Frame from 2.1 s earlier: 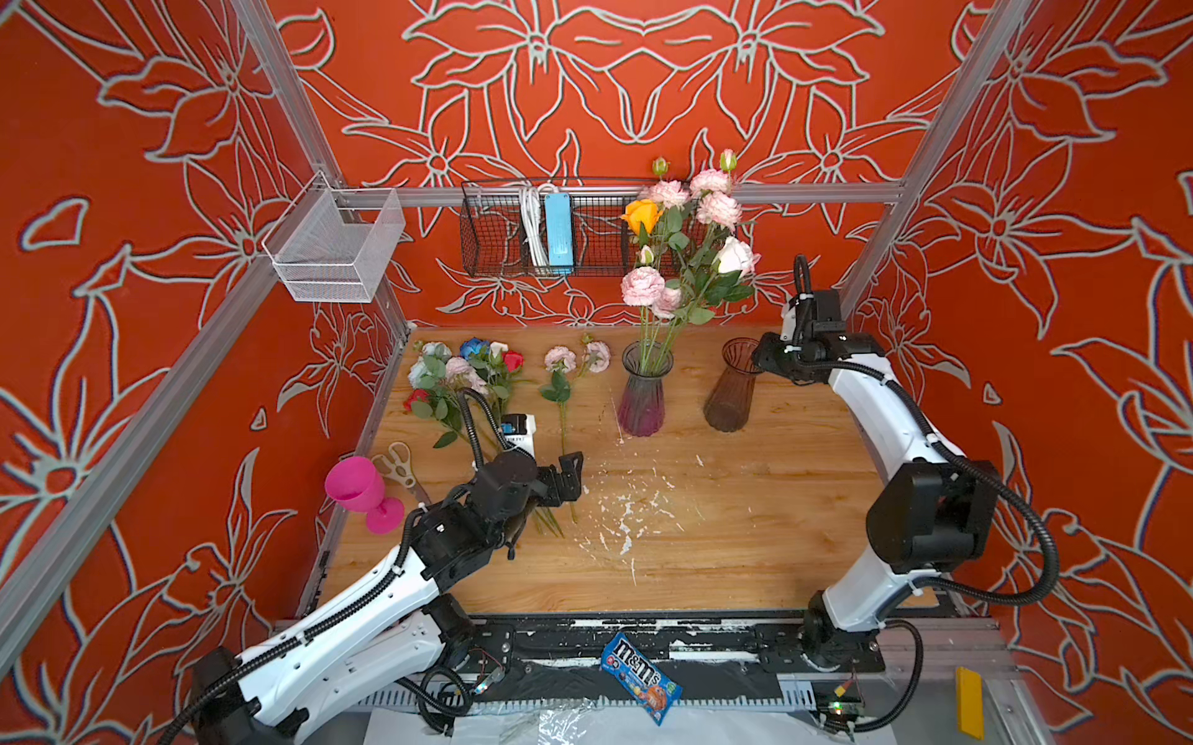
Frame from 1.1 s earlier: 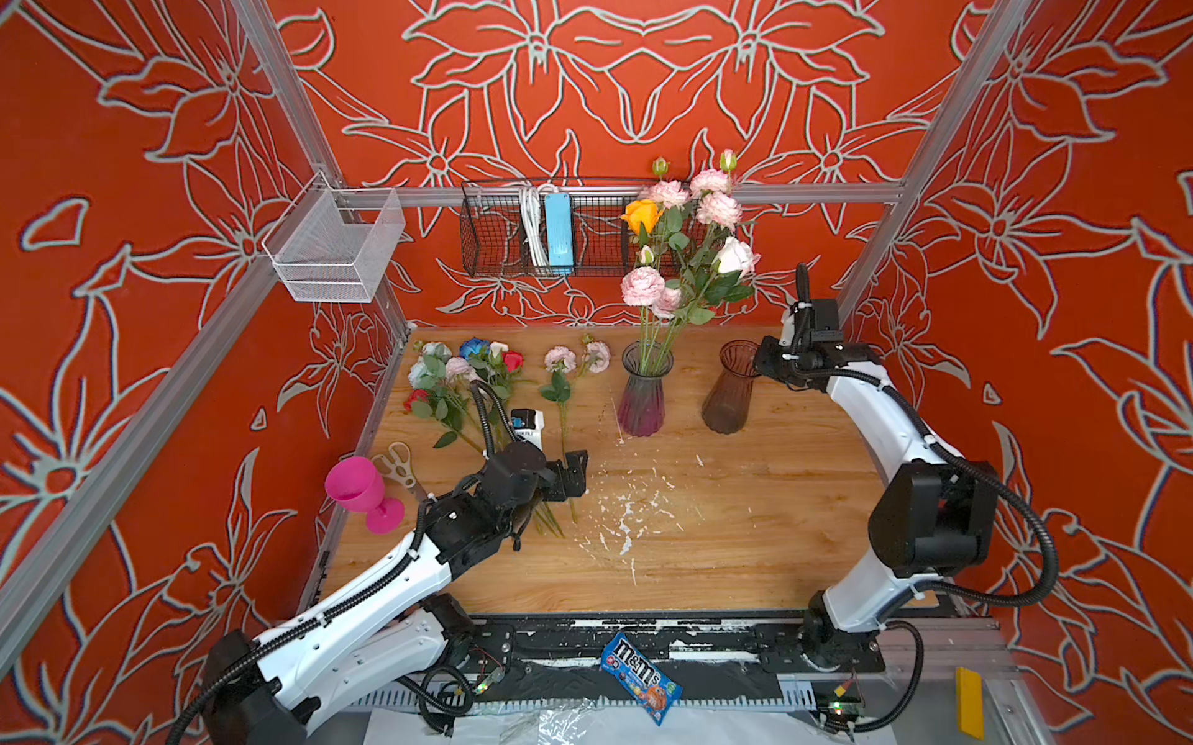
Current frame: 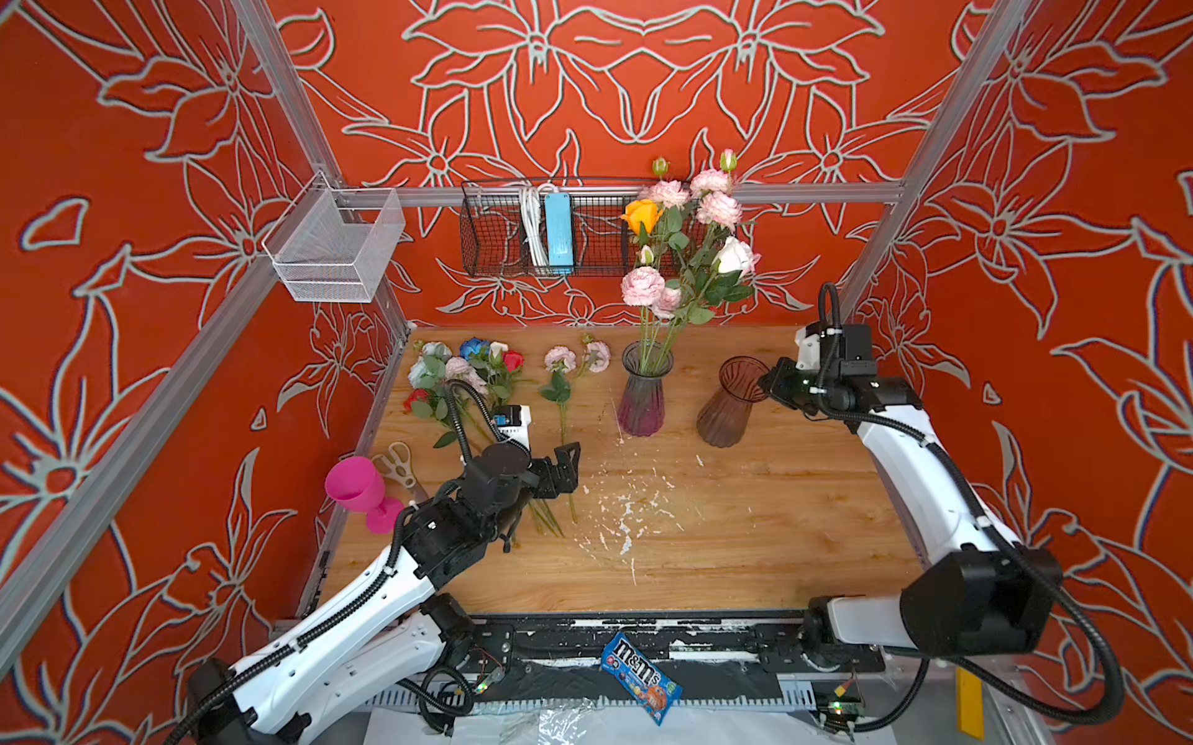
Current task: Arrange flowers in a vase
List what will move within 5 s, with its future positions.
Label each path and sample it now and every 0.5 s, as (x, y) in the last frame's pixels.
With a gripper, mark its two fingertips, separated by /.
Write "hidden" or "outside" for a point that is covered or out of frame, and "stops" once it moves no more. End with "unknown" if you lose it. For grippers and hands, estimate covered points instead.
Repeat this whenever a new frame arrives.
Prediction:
brown ribbed glass vase: (731, 400) (701, 453) (673, 475) (654, 462) stops
pink flower stem with two blooms: (569, 395) (569, 395) (569, 395) (569, 395) (569, 395) (569, 395) (569, 395) (570, 395) (569, 385) (603, 362) (659, 336)
robot's left gripper: (531, 447)/(578, 446) (533, 451)/(579, 450) (536, 451)/(583, 450) (547, 445)/(594, 445) (547, 447)/(594, 447) (546, 436)/(593, 436) (552, 434)/(593, 434) (558, 436)/(571, 436) (564, 438)/(565, 438) (546, 444)/(547, 443) (612, 425)/(613, 426)
robot's right gripper: (762, 378)/(765, 380) (728, 426)/(731, 427) (688, 444)/(692, 445) (669, 430)/(673, 431) (666, 424)/(679, 424) (676, 413)/(696, 412) (708, 419)/(730, 417) (714, 436)/(736, 434) (719, 435)/(741, 433) (711, 431)/(731, 428) (675, 416)/(689, 405)

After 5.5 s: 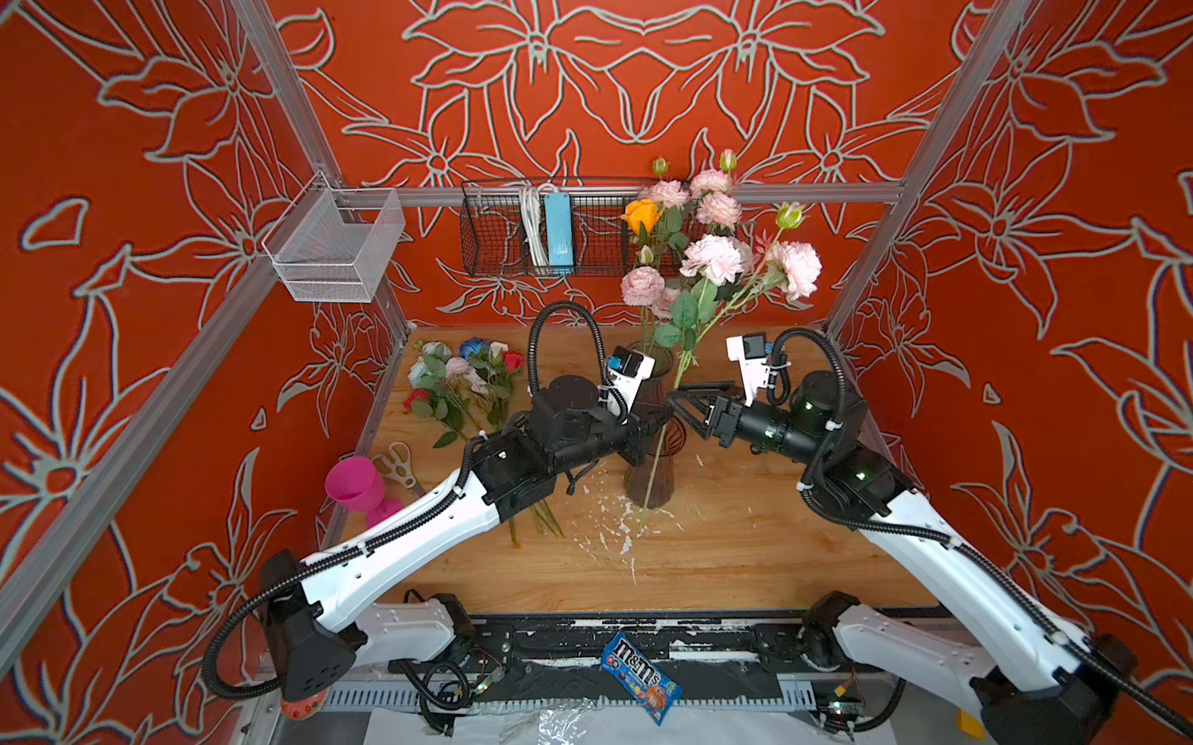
pink flower stem with two blooms: (719, 307) (722, 305) (724, 296) (740, 270) (767, 238) (746, 238) (703, 289) (686, 346) (684, 355) stops
robot's left gripper: (670, 411)/(672, 412) (674, 410)/(675, 411) (654, 410)/(678, 428) (588, 405)/(628, 430) (525, 443)/(576, 453) (510, 462)/(559, 467) (511, 466)/(560, 469) (526, 463)/(575, 467) (521, 452)/(569, 446) (503, 441)/(518, 433) (500, 429)/(508, 426)
robot's right gripper: (667, 396)/(677, 388) (665, 385)/(666, 384) (668, 376)/(669, 375) (677, 351)/(678, 351) (695, 323)/(696, 322) (687, 318)/(688, 318) (666, 352)/(667, 352) (655, 398)/(670, 393) (689, 427)/(707, 419) (708, 450)/(725, 446) (705, 453)/(723, 449)

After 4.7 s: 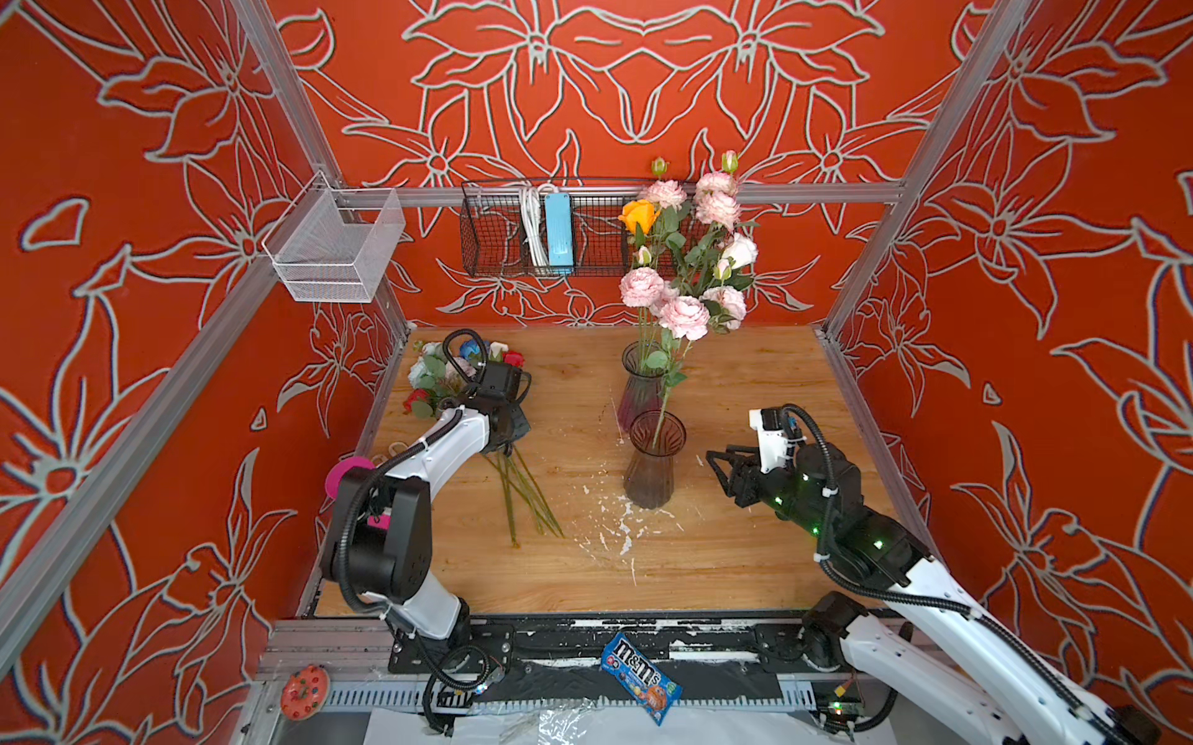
cream peach rose: (507, 413) (507, 413) (508, 414) (510, 415) (511, 415) (511, 415) (511, 415) (521, 387) (555, 379) (593, 346) (686, 321)
robot's left gripper: (500, 434)/(512, 428) (492, 430)/(501, 426) (496, 435)/(503, 432) (504, 432)/(505, 431) (510, 430)/(519, 427) (505, 478)/(521, 475) (515, 484)/(517, 483) (526, 463)/(528, 463) (551, 473)/(552, 473) (574, 478)/(575, 478) (645, 458)/(647, 460)
robot's right gripper: (707, 452)/(724, 448) (704, 454)/(722, 450) (704, 454)/(721, 450) (706, 453)/(723, 449) (706, 453)/(724, 449) (706, 454)/(723, 451) (705, 454)/(722, 450) (706, 454)/(723, 450) (709, 447)/(726, 444) (703, 432)/(723, 427) (686, 395)/(701, 380)

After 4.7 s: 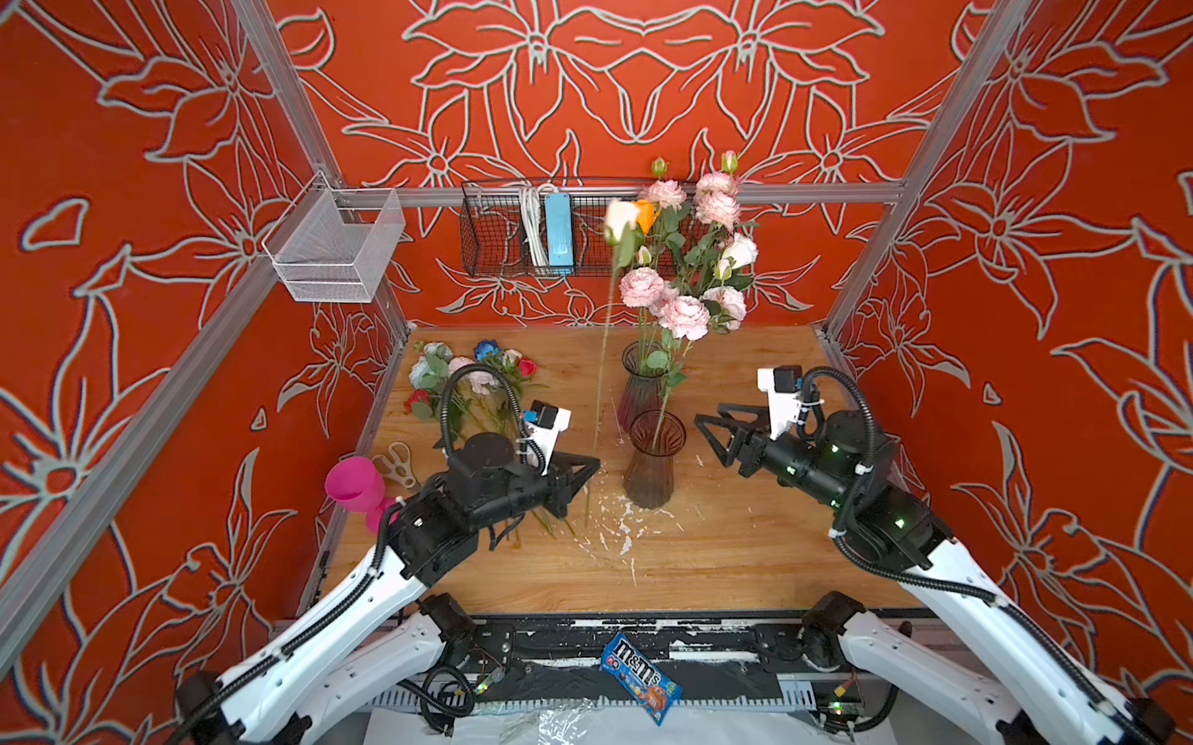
cream peach rose: (608, 324) (710, 317) (737, 305) (768, 287) (727, 332) (695, 367) (701, 370) (708, 373) stops
robot's left gripper: (598, 463)/(599, 464) (657, 463)/(658, 465) (649, 450)/(668, 470) (560, 454)/(598, 468) (530, 462)/(569, 469) (536, 464)/(577, 471) (522, 445)/(568, 440) (497, 444)/(513, 437) (499, 451)/(508, 447) (499, 456)/(506, 453) (509, 459)/(517, 456)
robot's right gripper: (696, 417)/(716, 407) (680, 388)/(692, 376) (682, 375)/(683, 375) (730, 323)/(731, 323) (691, 336)/(692, 336) (679, 378)/(696, 373) (712, 417)/(732, 409) (717, 449)/(734, 445) stops

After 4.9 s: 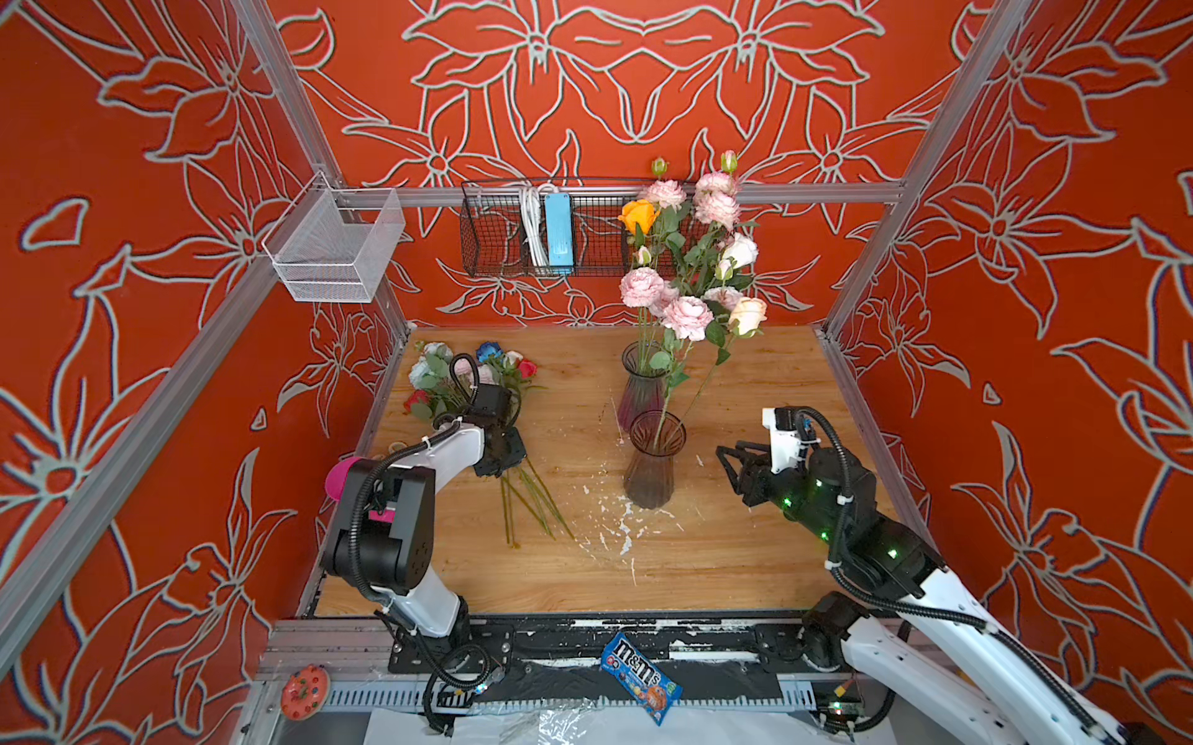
large red rose: (453, 430) (453, 430) (453, 430) (453, 430) (455, 431) (459, 429) (480, 378) (586, 289) (675, 237) (686, 284) (676, 340)
robot's left gripper: (504, 461)/(513, 457) (504, 452)/(528, 442) (498, 458)/(507, 454) (499, 462)/(508, 458) (470, 467)/(489, 452) (488, 459)/(489, 458) (500, 423)/(502, 422) (598, 358)/(600, 358) (678, 336)/(680, 337) (679, 344)/(681, 346) (652, 390)/(672, 403)

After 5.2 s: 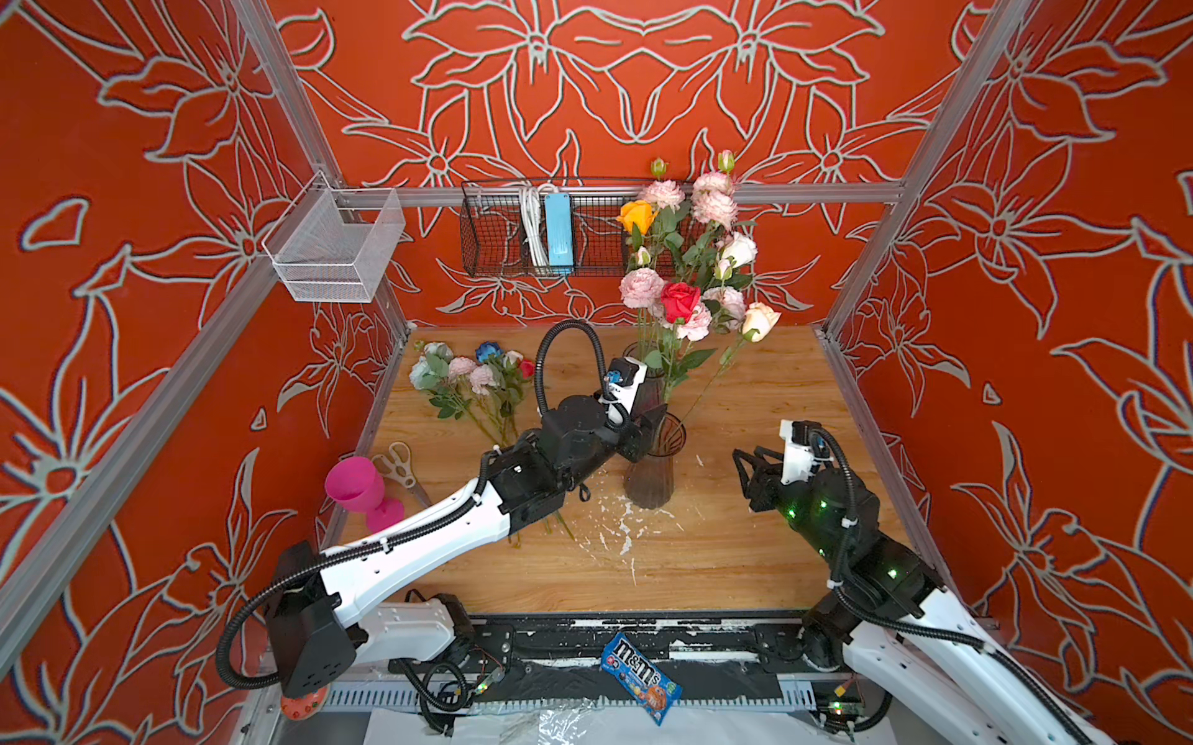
blue rose: (501, 410) (501, 410) (501, 410) (501, 410) (501, 410) (501, 410) (501, 410) (499, 407) (496, 376) (520, 386) (537, 391)
small white rose: (507, 421) (507, 421) (507, 421) (507, 421) (507, 421) (507, 421) (507, 421) (507, 413) (501, 382) (520, 389) (535, 400)
robot's left gripper: (638, 391)/(666, 407) (542, 420)/(588, 425) (491, 460)/(530, 445) (491, 459)/(510, 448) (496, 433)/(505, 428) (513, 446)/(522, 444) (506, 481)/(518, 478) (515, 484)/(517, 483) (522, 459)/(523, 458) (541, 462)/(542, 461) (557, 486)/(558, 486)
robot's right gripper: (734, 451)/(753, 449) (723, 451)/(747, 449) (703, 477)/(722, 473) (701, 477)/(717, 474) (701, 477)/(717, 474) (703, 475)/(719, 473) (702, 476)/(718, 473) (704, 475)/(720, 473) stops

